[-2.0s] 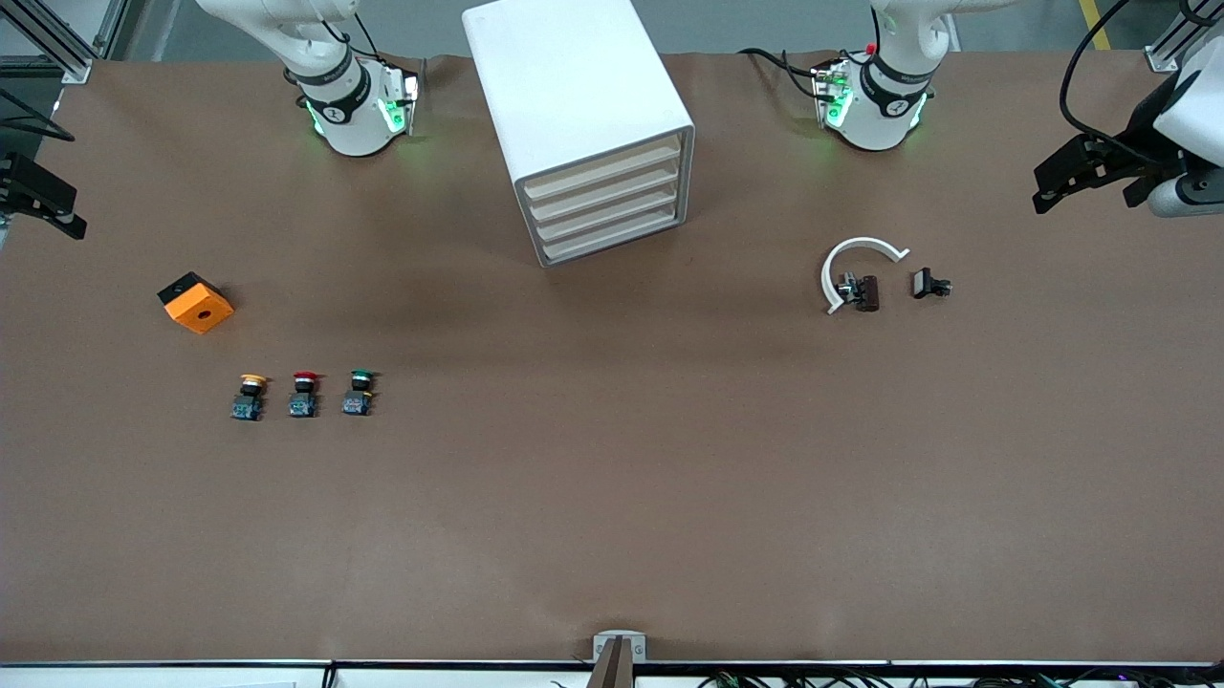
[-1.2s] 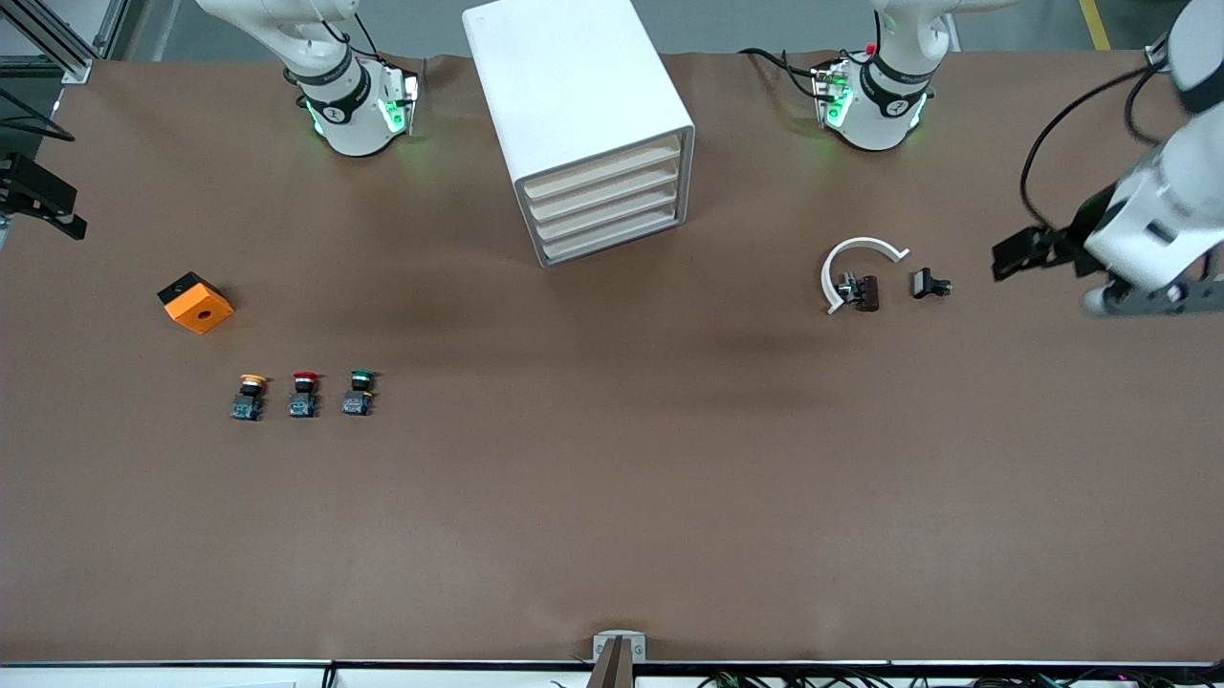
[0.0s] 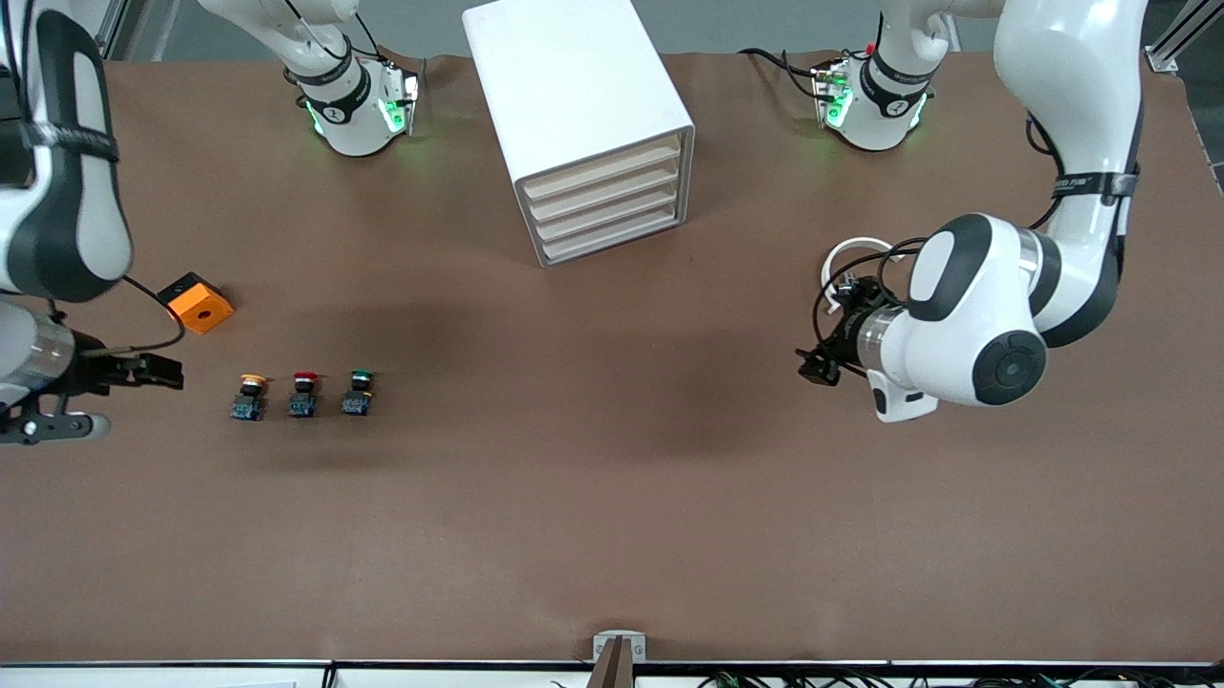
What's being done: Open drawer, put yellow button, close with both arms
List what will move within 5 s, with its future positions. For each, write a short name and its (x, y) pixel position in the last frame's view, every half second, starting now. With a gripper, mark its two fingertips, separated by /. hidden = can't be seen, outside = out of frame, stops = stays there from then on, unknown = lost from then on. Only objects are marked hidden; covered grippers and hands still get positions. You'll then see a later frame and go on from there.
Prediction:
yellow push button: (249, 398) (249, 398) (249, 398) (249, 398) (248, 398) (242, 399) (238, 394) (289, 337) (395, 281) (496, 245) (570, 230)
white drawer: (587, 124) (587, 124) (587, 124) (587, 124) (587, 124) (587, 124) (589, 128) (610, 176) (623, 207) stops
robot's left gripper: (803, 353)/(835, 302) (720, 310)/(742, 255) (653, 257)/(661, 211) (634, 215)/(636, 179) (621, 198)/(620, 167) (611, 183)/(610, 164) (611, 175)/(610, 168) (637, 225)/(636, 218) (653, 259)/(652, 252) (657, 280)/(655, 255) (719, 342)/(719, 287)
robot's right gripper: (109, 386)/(177, 381) (168, 404)/(227, 399) (192, 408)/(246, 404) (206, 413)/(258, 408) (217, 404)/(263, 400) (233, 401)/(255, 399) (229, 398)/(251, 396) (276, 334)/(301, 338) (393, 273)/(416, 287) (490, 231)/(508, 250) (572, 217)/(586, 237)

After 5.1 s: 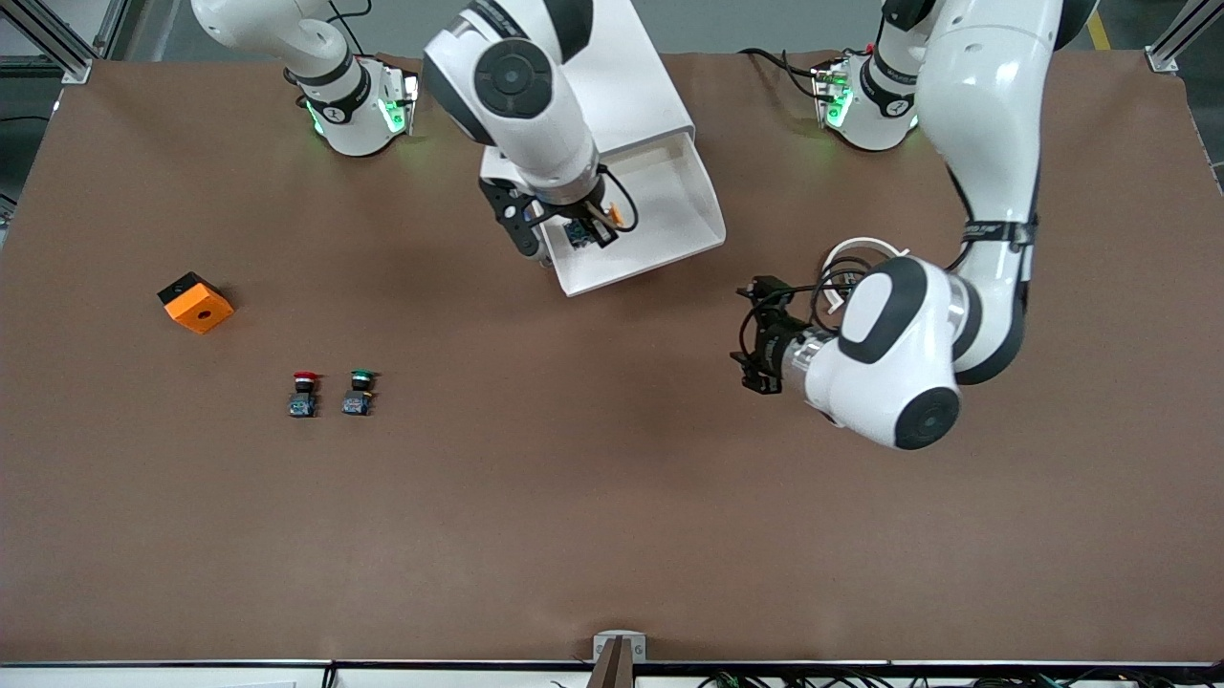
yellow push button: (591, 226) (625, 229) (629, 233) (629, 237) (626, 232) (619, 223) (616, 218) hidden hidden (599, 161) (599, 161)
white drawer: (625, 212) (625, 212) (625, 212) (625, 212) (622, 207) (617, 198) (605, 170) (591, 135) (587, 124) stops
robot's left gripper: (736, 352)/(742, 293) (797, 385)/(815, 322) (830, 379)/(867, 325) (790, 375)/(841, 338) (675, 344)/(730, 321) (628, 292)/(681, 278) (596, 245)/(649, 232) (575, 205)/(626, 190) (588, 229)/(638, 209) (729, 362)/(782, 331) (835, 377)/(893, 342)
robot's right gripper: (590, 215)/(604, 236) (623, 217)/(636, 237) (625, 217)/(638, 238) (622, 202)/(652, 248) (568, 193)/(603, 243) (406, 185)/(466, 217) (247, 223)/(316, 232) (151, 251)/(219, 254) (117, 254)/(189, 257) (98, 252)/(171, 256) (87, 252)/(160, 257)

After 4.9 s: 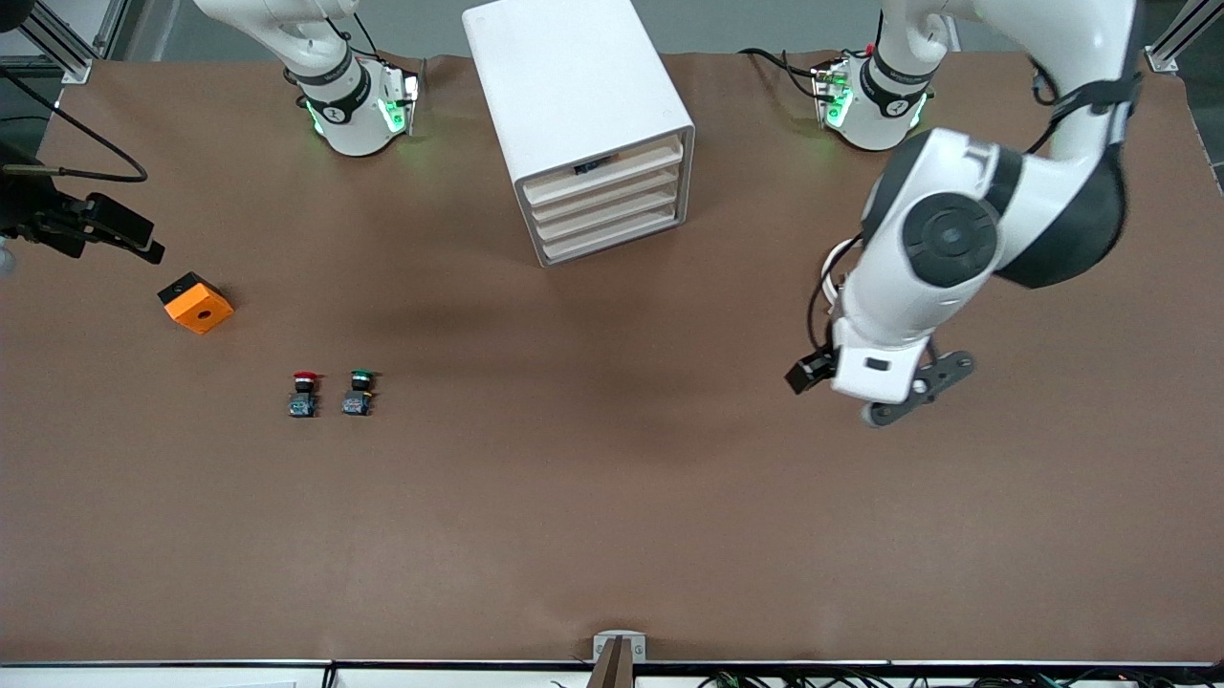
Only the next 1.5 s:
robot's left gripper: (802, 383)/(857, 348) (931, 346)/(998, 315) (1023, 296)/(1099, 276) (1041, 216)/(1115, 202)

